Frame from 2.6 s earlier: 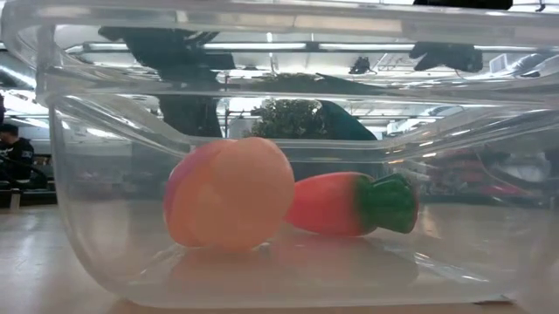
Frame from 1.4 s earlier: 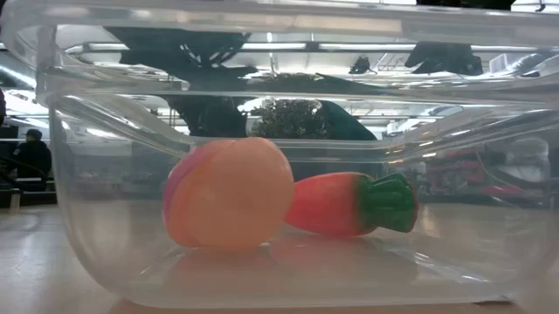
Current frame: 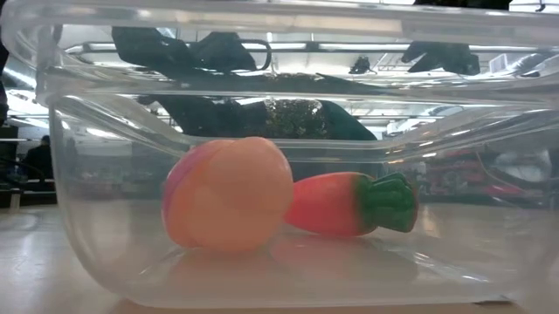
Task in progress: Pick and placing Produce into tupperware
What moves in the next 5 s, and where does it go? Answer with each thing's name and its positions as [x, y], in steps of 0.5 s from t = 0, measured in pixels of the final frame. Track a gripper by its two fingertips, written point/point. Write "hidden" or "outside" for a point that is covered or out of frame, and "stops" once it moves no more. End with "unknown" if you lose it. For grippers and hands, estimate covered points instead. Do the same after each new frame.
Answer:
yellow toy lemon: hidden hidden hidden hidden hidden hidden hidden hidden [303, 136] [306, 91] [304, 57]
robot's left gripper: [257, 195]/[277, 197] [262, 201]/[279, 200] [262, 201]/[279, 199] [262, 202]/[279, 199] [262, 202]/[278, 200] [264, 202]/[276, 199] [265, 202]/[278, 198] [281, 184]/[294, 173] [298, 156]/[310, 137] [323, 108]/[329, 80] [308, 89]/[309, 42]

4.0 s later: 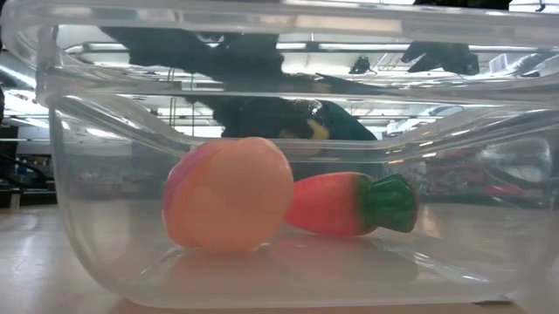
toy peach: [229, 194] [229, 194] [229, 194] [229, 194] [229, 194] [229, 194] [229, 194] [218, 194] [201, 194] stops
toy carrot: [346, 204] [346, 204] [346, 204] [346, 204] [345, 204] [341, 204] [337, 203] [330, 203] [320, 201] stops
yellow toy lemon: [303, 136] [306, 91] [304, 57] [289, 61] [291, 75] [305, 104] [319, 132] [318, 165] [306, 200] [296, 198] [302, 198]
robot's left gripper: [298, 156]/[310, 137] [323, 108]/[329, 80] [308, 89]/[309, 42] [294, 101]/[290, 56] [295, 106]/[283, 68] [311, 144]/[293, 118] [327, 168]/[312, 151] [310, 181]/[288, 165] [336, 150]/[321, 124] [331, 126]/[339, 110] [342, 71]/[353, 53]
robot's right gripper: [405, 59]/[408, 68] [405, 59]/[408, 68] [408, 57]/[411, 67] [410, 56]/[412, 65] [411, 56]/[413, 66] [411, 57]/[413, 66] [412, 57]/[414, 67] [412, 57]/[414, 67] [413, 58]/[415, 67] [416, 58]/[417, 68] [438, 53]/[439, 63]

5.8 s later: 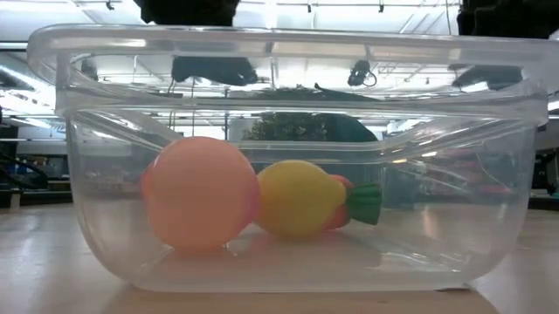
robot's left gripper: [246, 88]/[254, 77] [243, 76]/[250, 64] [243, 74]/[249, 63] [241, 71]/[247, 59] [241, 70]/[247, 58] [240, 68]/[246, 56] [239, 66]/[244, 55] [239, 67]/[244, 56] stops
robot's right gripper: [453, 65]/[455, 76] [416, 112]/[417, 121] [378, 165]/[384, 169] [354, 168]/[368, 174] [334, 174]/[349, 173] [334, 185]/[353, 185] [335, 192]/[355, 191] [322, 187]/[342, 189] [302, 203]/[324, 203] [306, 203]/[321, 204] [307, 203]/[316, 204]

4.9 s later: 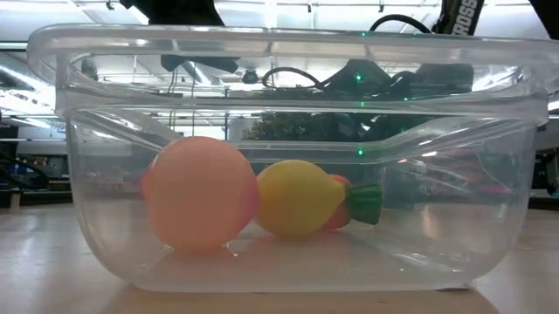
robot's right gripper: [307, 203]/[317, 203] [307, 204]/[313, 204] [302, 205]/[315, 205] [298, 204]/[321, 205] [287, 194]/[315, 196] [295, 199]/[315, 201] [295, 199]/[312, 201] [287, 154]/[303, 161] [293, 60]/[301, 84] outside/[368, 18] outside

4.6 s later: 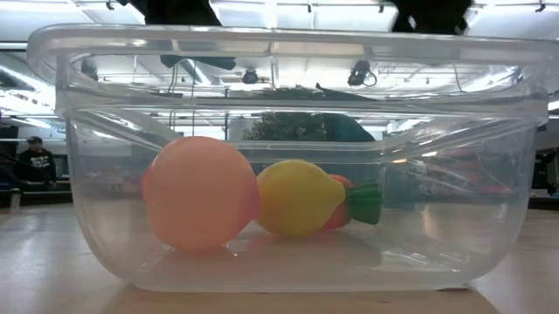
yellow toy lemon: [300, 198] [300, 198] [300, 198] [298, 198] [294, 198] [260, 198] [254, 198] [246, 197] stops
green toy vegetable: hidden hidden [274, 40] [295, 68] [323, 107] [323, 122] [327, 125] [339, 150] [357, 199] [359, 199] [365, 201]
robot's left gripper: [234, 65]/[237, 55] [216, 71]/[217, 59] [177, 89]/[173, 80] [171, 94]/[167, 86] stops
robot's right gripper: outside outside outside/[256, 52] [285, 73]/[285, 112] [320, 116]/[311, 151] [321, 134]/[312, 166] [326, 135]/[314, 169] [342, 171]/[329, 197] [333, 162]/[320, 195] [335, 39]/[318, 89] [354, 77]/[361, 89]

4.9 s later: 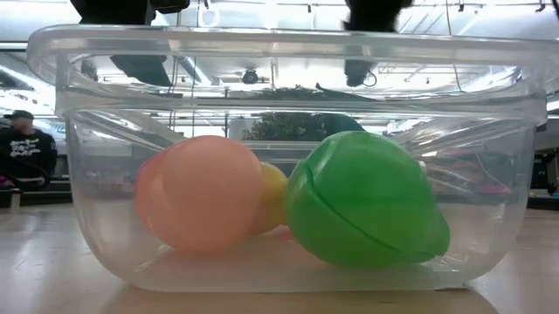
red toy fruit: hidden hidden hidden hidden hidden hidden hidden hidden [328, 139] [360, 60] [423, 4]
robot's right gripper: [349, 69]/[348, 81] [356, 136]/[368, 144] [319, 166]/[335, 173] [308, 173]/[326, 179] [297, 186]/[317, 194] [278, 206]/[299, 212] [287, 209]/[300, 213] [292, 212]/[300, 214] [305, 177]/[312, 180] [323, 60]/[327, 74] outside

